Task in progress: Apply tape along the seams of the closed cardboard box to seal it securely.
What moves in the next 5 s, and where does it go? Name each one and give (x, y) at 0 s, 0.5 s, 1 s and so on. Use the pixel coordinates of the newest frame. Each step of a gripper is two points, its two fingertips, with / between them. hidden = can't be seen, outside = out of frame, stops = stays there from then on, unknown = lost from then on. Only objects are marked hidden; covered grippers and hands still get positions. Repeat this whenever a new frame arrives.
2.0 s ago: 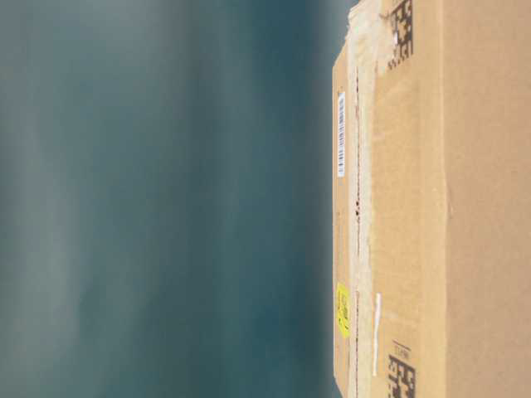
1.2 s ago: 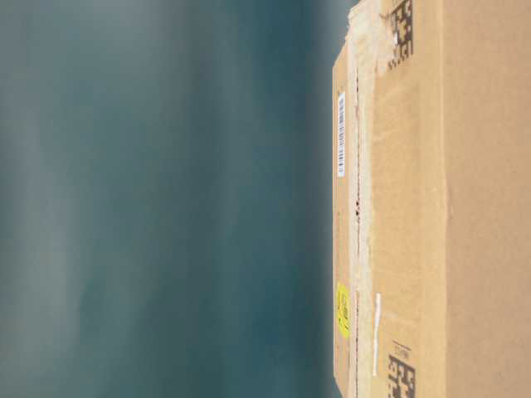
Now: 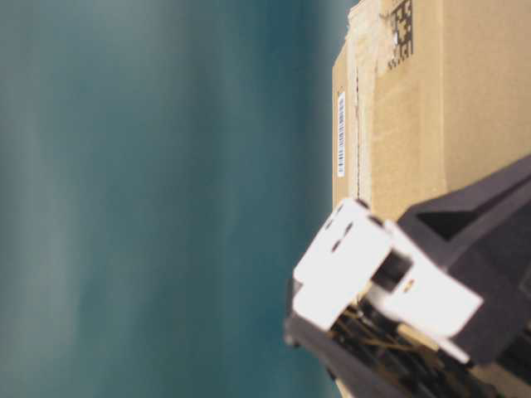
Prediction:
strip of brown tape: hidden hidden (506, 176) (350, 164) (279, 159) (339, 193) (352, 205) (352, 204) (353, 205) (355, 208) (359, 212)
left gripper: outside outside (461, 194)/(475, 199) (278, 188)/(292, 190) (204, 180)/(216, 183) (281, 202)/(288, 205) (310, 220)/(317, 225) (308, 222)/(315, 228) (308, 223)/(315, 228) (303, 220)/(323, 238) (298, 216)/(332, 250)
right gripper: outside outside outside outside outside outside outside (240, 120)/(249, 117) (316, 199)/(326, 195) (338, 215)/(349, 210) (349, 217)/(360, 211)

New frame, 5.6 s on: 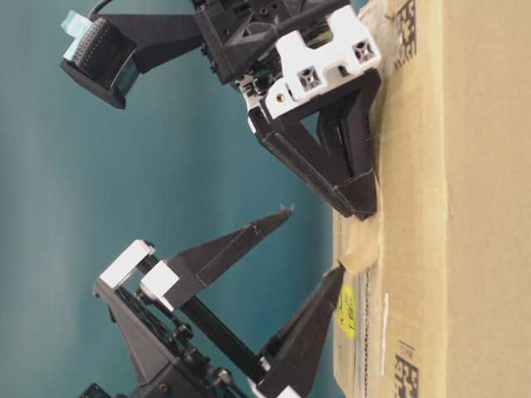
left gripper: (291, 211)/(343, 265) (285, 217)/(329, 274) (303, 246)/(340, 308) (275, 239)/(302, 274) (267, 232)/(286, 244) (345, 229)/(362, 237) (363, 223)/(376, 231) (355, 224)/(366, 231) (358, 257)/(368, 262) (323, 258)/(334, 264) (337, 259)/(349, 266)
right gripper: (362, 219)/(373, 213) (362, 219)/(373, 213) (364, 216)/(376, 211) (364, 216)/(376, 211) (364, 216)/(376, 211) (364, 216)/(375, 211) (361, 216)/(372, 211) (356, 213)/(367, 208) (358, 190)/(369, 184) (337, 164)/(346, 161) (348, 170)/(358, 166)

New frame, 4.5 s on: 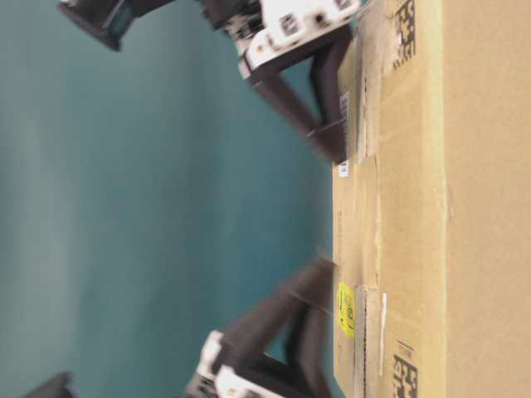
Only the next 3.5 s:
left gripper: (322, 258)/(334, 265) (337, 260)/(349, 266) (352, 261)/(365, 268) (367, 263)/(381, 269) (223, 354)/(237, 360) outside outside outside
right gripper: (337, 163)/(345, 160) (349, 170)/(358, 166) (360, 177)/(372, 173) (372, 184)/(385, 179) (236, 90)/(247, 86) outside outside outside

